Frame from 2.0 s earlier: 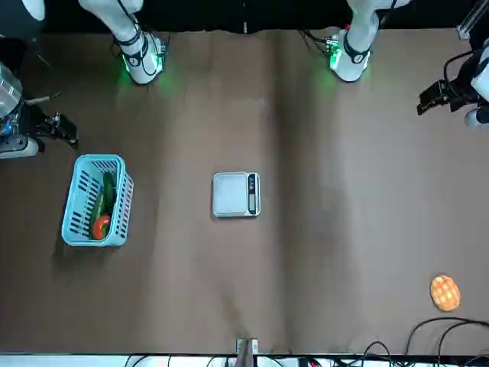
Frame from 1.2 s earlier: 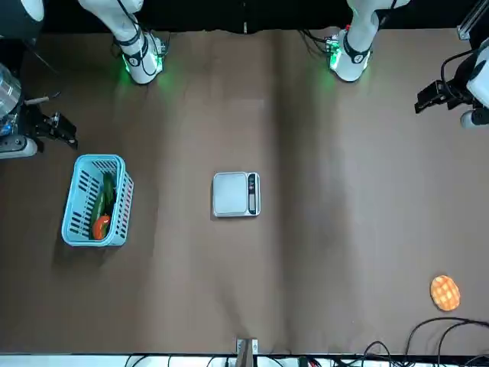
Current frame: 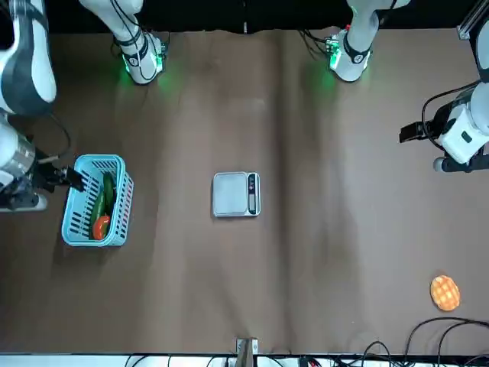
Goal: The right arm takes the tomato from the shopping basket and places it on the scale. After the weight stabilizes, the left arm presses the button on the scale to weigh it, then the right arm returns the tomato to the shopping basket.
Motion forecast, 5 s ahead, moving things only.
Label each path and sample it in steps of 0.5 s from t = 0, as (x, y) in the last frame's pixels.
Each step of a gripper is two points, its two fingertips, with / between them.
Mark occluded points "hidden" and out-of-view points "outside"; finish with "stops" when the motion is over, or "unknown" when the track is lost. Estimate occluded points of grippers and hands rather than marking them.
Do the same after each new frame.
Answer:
left gripper: (84, 190)/(82, 192) (91, 202)/(88, 204) (97, 214)/(95, 217) (103, 223)/(100, 227) (106, 222)/(101, 230) (109, 222)/(101, 232) (109, 222)/(99, 233) (109, 222)/(99, 233) (109, 221)/(98, 233) (109, 221)/(98, 233) (104, 214)/(93, 226)
right gripper: (400, 139)/(400, 143) (393, 139)/(394, 143) (386, 139)/(387, 142) (380, 138)/(381, 142) (381, 135)/(382, 139) (386, 135)/(388, 138) (391, 142)/(392, 144) (390, 150)/(392, 152) (389, 159)/(391, 161) (380, 177)/(382, 178) (359, 193)/(361, 194)

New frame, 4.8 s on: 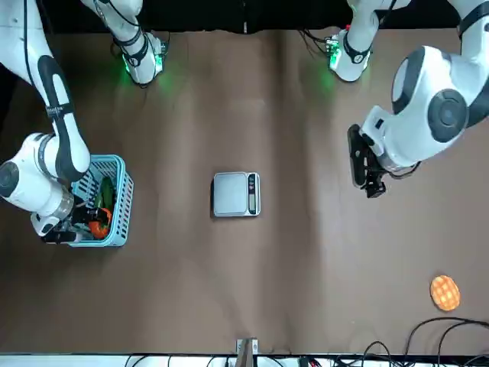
red tomato: (99, 223) (92, 212) (96, 202) (126, 194) (169, 188) (201, 185) (213, 185) (221, 187) (219, 190) stops
left gripper: (106, 218)/(96, 230) (100, 208)/(90, 219) (104, 197)/(94, 209) (134, 188)/(122, 198) (177, 181)/(164, 192) (209, 179)/(198, 190) (220, 180)/(210, 191) (227, 182)/(218, 193) (225, 186)/(216, 196) stops
right gripper: (370, 191)/(372, 192) (342, 197)/(345, 198) (322, 190)/(326, 191) (315, 184)/(319, 184) (309, 182)/(313, 182) (297, 182)/(301, 182) (282, 186)/(285, 186) (272, 190)/(275, 190) stops

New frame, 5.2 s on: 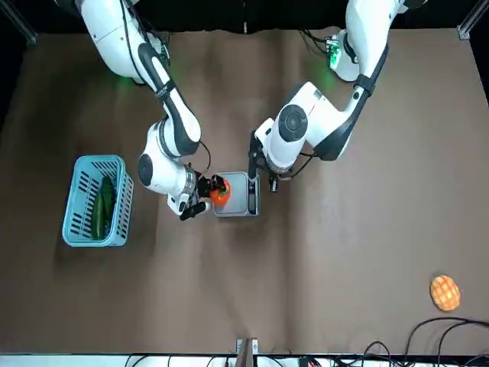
left gripper: (226, 188)/(217, 198) (222, 192)/(213, 202) (222, 190)/(214, 201) (223, 189)/(212, 202) (223, 188)/(211, 203) (223, 188)/(211, 203) (222, 190)/(209, 203) (206, 195)/(190, 207) (144, 206)/(130, 214) (91, 178)/(84, 181) (77, 158)/(74, 161)
right gripper: (272, 193)/(275, 193) (272, 193)/(275, 193) (272, 193)/(275, 193) (272, 193)/(275, 193) (272, 193)/(275, 193) (272, 193)/(275, 193) (272, 193)/(275, 193) (271, 193)/(274, 193) (262, 193)/(265, 193) (253, 193)/(257, 193) (252, 193)/(255, 193)

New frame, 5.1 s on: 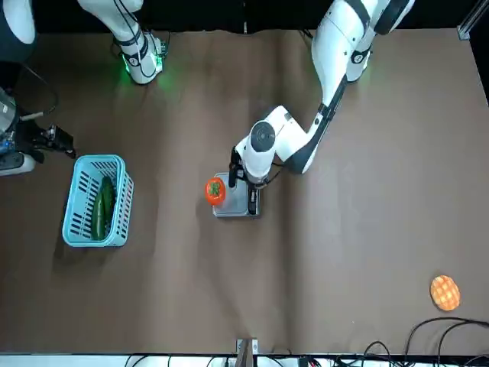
left gripper: (76, 156)/(73, 158) (79, 159)/(77, 161) (80, 159)/(78, 162) (81, 159)/(78, 162) (81, 160)/(79, 162) (81, 160)/(79, 162) (81, 160)/(79, 162) (81, 160)/(79, 162) (88, 158)/(86, 161) (139, 150)/(136, 155) (179, 169)/(170, 177)
right gripper: (251, 193)/(254, 193) (251, 191)/(254, 191) (251, 191)/(254, 191) (251, 191)/(254, 191) (251, 190)/(254, 190) (251, 190)/(254, 190) (251, 190)/(254, 190) (254, 194)/(257, 194) (271, 204)/(274, 204) (322, 220)/(325, 220) (344, 225)/(347, 224)

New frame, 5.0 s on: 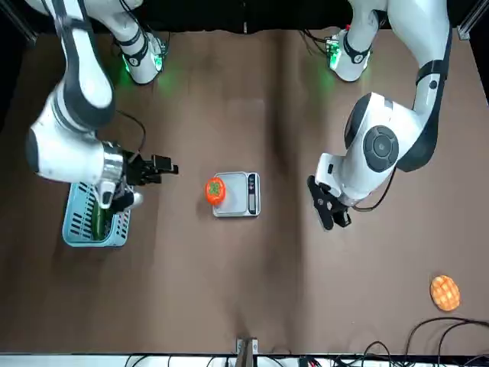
red tomato: (215, 191) (215, 191) (215, 191) (215, 191) (215, 191) (215, 191) (216, 191) (217, 190) (217, 191) (210, 192) (180, 197)
left gripper: (179, 169)/(170, 177) (192, 183)/(183, 195) (199, 186)/(192, 198) (205, 188)/(200, 201) (210, 189)/(207, 203) (212, 187)/(210, 201) (214, 185)/(211, 199) (215, 186)/(213, 197) (215, 186)/(213, 198) (209, 187)/(206, 199) (181, 191)/(176, 202)
right gripper: (344, 225)/(347, 224) (379, 222)/(382, 222) (394, 193)/(396, 194) (407, 162)/(409, 165) (422, 133)/(424, 137) (433, 115)/(435, 118) (429, 111)/(431, 115) (425, 119)/(427, 123) (423, 122)/(425, 126) stops

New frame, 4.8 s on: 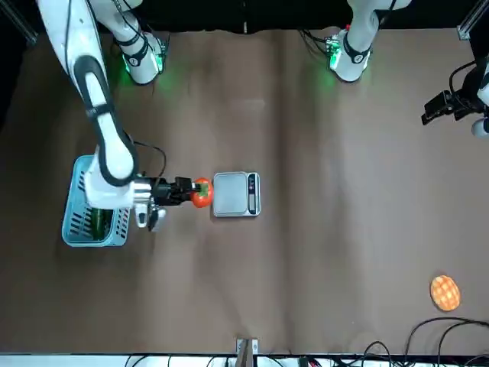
red tomato: (202, 193) (147, 203) (101, 211) (82, 218) (89, 225) (94, 226) (95, 226) (97, 227) (100, 228) stops
left gripper: (201, 187)/(197, 199) (150, 196)/(143, 208) (107, 205)/(97, 216) (88, 213)/(78, 223) (96, 220)/(85, 230) (101, 221)/(91, 232) (102, 220)/(91, 232) (103, 220)/(91, 232) (103, 219)/(91, 232) (78, 193)/(70, 202) (50, 163)/(46, 167)

